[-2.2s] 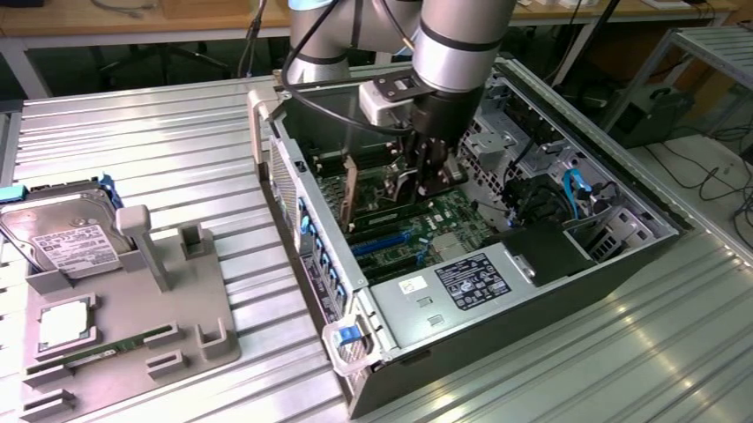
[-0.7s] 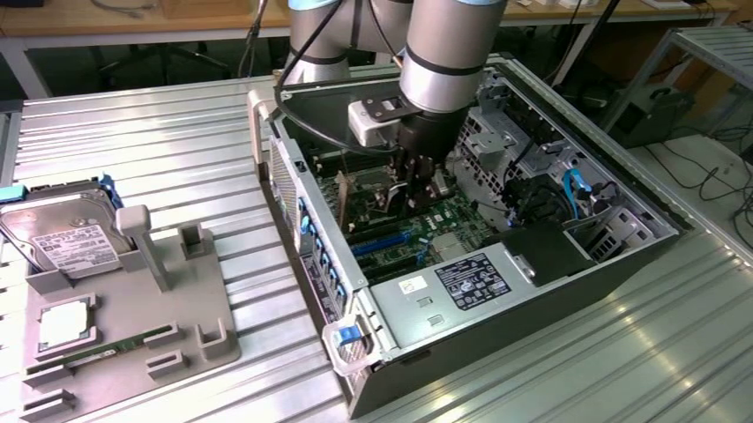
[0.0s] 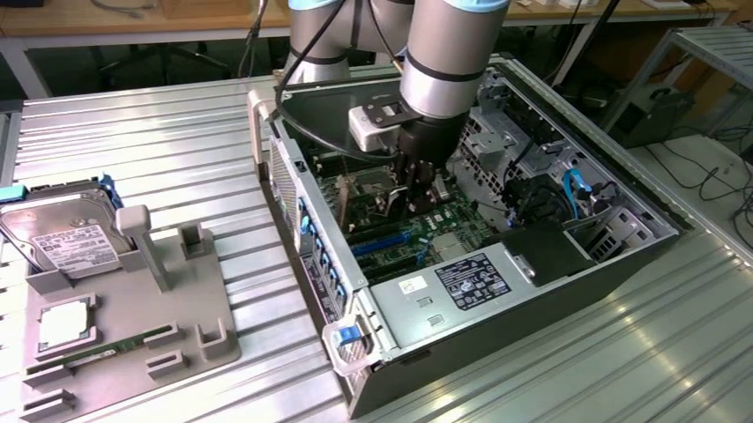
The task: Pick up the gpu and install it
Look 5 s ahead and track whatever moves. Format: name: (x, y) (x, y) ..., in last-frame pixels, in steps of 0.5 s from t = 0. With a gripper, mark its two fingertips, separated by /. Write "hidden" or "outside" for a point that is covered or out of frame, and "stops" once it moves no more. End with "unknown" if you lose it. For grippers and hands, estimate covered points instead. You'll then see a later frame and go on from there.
graphics card with metal bracket: (393, 203) (389, 210) (387, 214) (386, 215) (385, 217) (383, 219) (382, 221) stops
gripper: (402, 205)/(408, 215) (398, 213)/(403, 223) (398, 216)/(404, 226) (397, 217)/(402, 227) (396, 219)/(402, 230) (395, 221)/(400, 231) (393, 223)/(399, 233) stops

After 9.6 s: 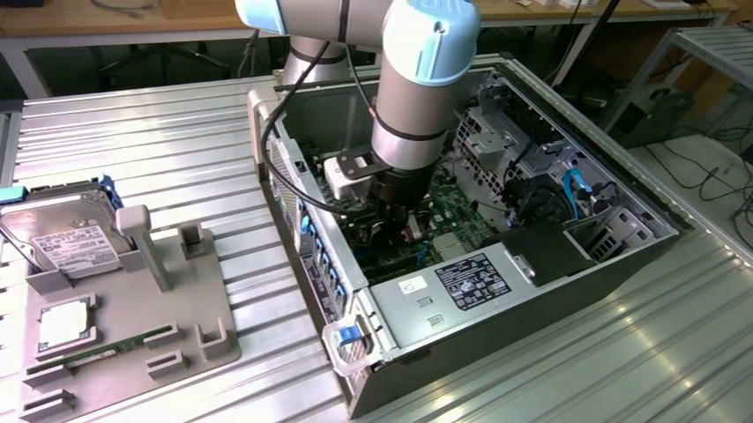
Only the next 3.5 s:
gripper: (382, 238)/(387, 248) (382, 238)/(387, 248) (382, 238)/(387, 248) (383, 229)/(390, 243) (385, 217)/(393, 231) (388, 206)/(396, 221) (389, 207)/(395, 219) (392, 212)/(393, 214)

